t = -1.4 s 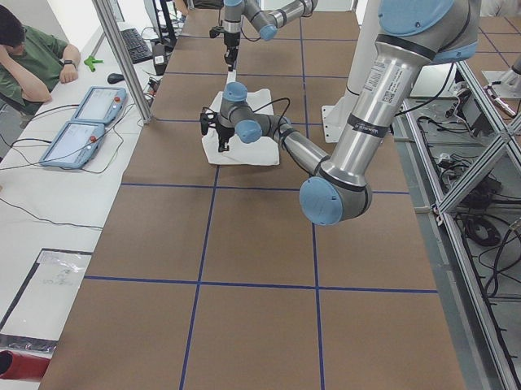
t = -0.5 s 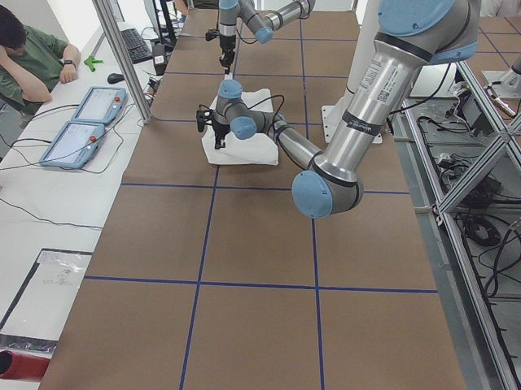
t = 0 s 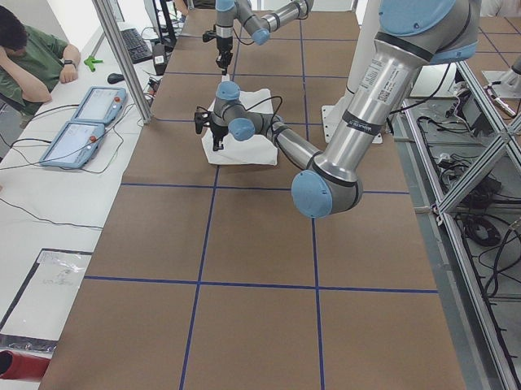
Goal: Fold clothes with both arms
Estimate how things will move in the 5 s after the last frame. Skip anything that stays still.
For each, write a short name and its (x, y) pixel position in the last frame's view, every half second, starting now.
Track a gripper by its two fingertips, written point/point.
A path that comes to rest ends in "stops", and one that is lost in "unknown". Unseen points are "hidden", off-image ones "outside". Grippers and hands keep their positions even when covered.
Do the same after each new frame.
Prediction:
white cloth: (240, 128) (240, 128) (239, 129) (239, 130) (239, 130) (239, 130) (239, 130) (239, 130) (239, 129) (245, 123) (257, 114)
robot's left gripper: (216, 150)/(216, 149) (211, 152)/(211, 151) (210, 150)/(210, 149) (211, 153)/(210, 141) (211, 154)/(209, 137) stops
robot's right gripper: (225, 74)/(225, 74) (222, 73)/(222, 73) (221, 73)/(222, 73) (220, 75)/(223, 73) (224, 74)/(232, 68) (252, 86)/(258, 79) (261, 94)/(265, 86) (263, 97)/(267, 88) (265, 95)/(266, 93) (265, 89)/(265, 89) (274, 76)/(274, 76)

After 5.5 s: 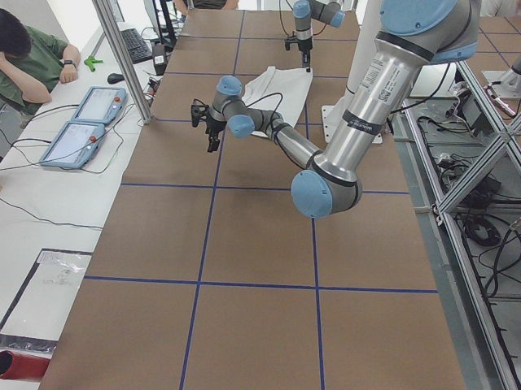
white cloth: (274, 101) (285, 98) (294, 95) (293, 96) (291, 96) (291, 97) (291, 97) (291, 97) (291, 97) (289, 97) (283, 101)
robot's left gripper: (210, 151)/(208, 134) (210, 151)/(209, 134) (216, 144)/(215, 127) (255, 132)/(250, 115) (297, 131)/(288, 116) (304, 134)/(294, 120) (295, 136)/(286, 122) (295, 136)/(287, 123) (294, 135)/(289, 126) (293, 129)/(293, 128) (273, 130)/(273, 130)
robot's right gripper: (306, 72)/(306, 72) (336, 72)/(335, 71) (326, 76)/(326, 69) (288, 56)/(292, 53) (272, 45)/(278, 43) (269, 46)/(275, 44) stops

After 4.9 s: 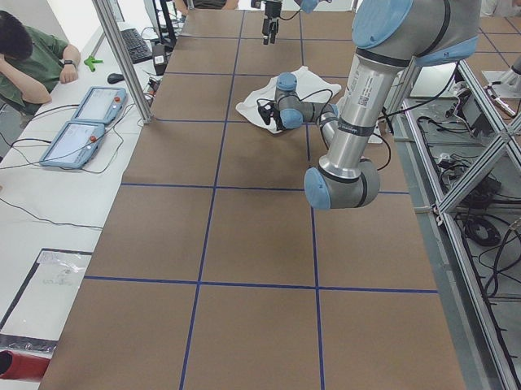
white cloth: (286, 100) (271, 107) (256, 113) (247, 117) (238, 120) stops
robot's left gripper: (278, 129)/(278, 129) (247, 134)/(247, 134) (217, 131)/(216, 130) (194, 125)/(194, 124) (187, 124)/(186, 116) (186, 136)/(185, 119) (205, 144)/(206, 127) (226, 143)/(228, 125) (229, 144)/(231, 126) stops
robot's right gripper: (266, 45)/(272, 43) (260, 44)/(267, 43) (253, 42)/(261, 42) (252, 42)/(260, 42) (252, 43)/(260, 43) (250, 53)/(257, 50) (254, 71)/(257, 62) (265, 91)/(264, 78) (272, 101)/(269, 87) (269, 107)/(267, 94) (270, 107)/(267, 94)

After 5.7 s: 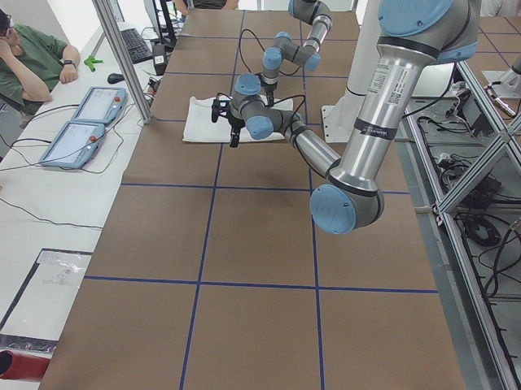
robot's left gripper: (232, 146)/(234, 128) (233, 145)/(235, 127) (235, 145)/(237, 127) (242, 144)/(242, 126) (272, 141)/(268, 124) (292, 139)/(288, 124) (290, 139)/(286, 125) (289, 138)/(285, 126) (288, 137)/(286, 129) (288, 136)/(286, 130) (287, 132)/(287, 132)
robot's right gripper: (270, 106)/(267, 92) (266, 101)/(264, 87) (269, 91)/(266, 78) (269, 86)/(265, 73) (272, 78)/(269, 67) stops

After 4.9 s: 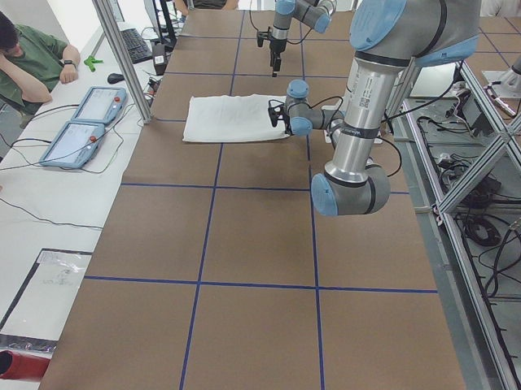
robot's right gripper: (274, 76)/(272, 67) (277, 84)/(280, 74) (278, 94)/(287, 85) (281, 100)/(290, 91) (285, 104)/(293, 95) (284, 107)/(293, 98) (284, 108)/(293, 98) stops

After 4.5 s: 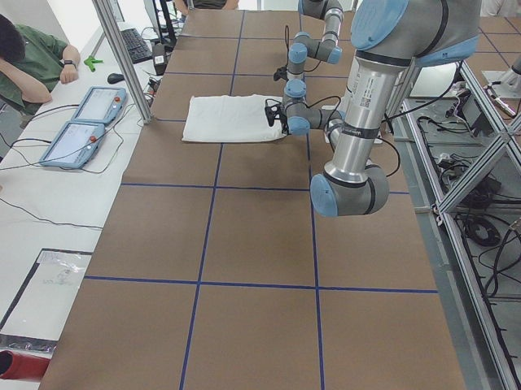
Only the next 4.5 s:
white cloth: (237, 119) (237, 118) (239, 118) (242, 117) (253, 118) (263, 119) (266, 120) (268, 122) (265, 122) (263, 123)
robot's left gripper: (283, 132)/(283, 131) (283, 132)/(283, 132) (283, 132)/(283, 132) (283, 132)/(283, 131) (285, 126)/(285, 125) (308, 119)/(308, 118) (326, 111)/(326, 110) (304, 104)/(304, 103) (275, 113)/(275, 113) (261, 120)/(261, 119)
robot's right gripper: (287, 109)/(296, 99) (288, 109)/(296, 101) (289, 108)/(294, 103) (291, 106)/(291, 105) (291, 101)/(292, 100) (307, 94)/(308, 94) (318, 86)/(319, 85) (297, 79)/(297, 78) (270, 86)/(271, 85) (262, 90)/(263, 90)

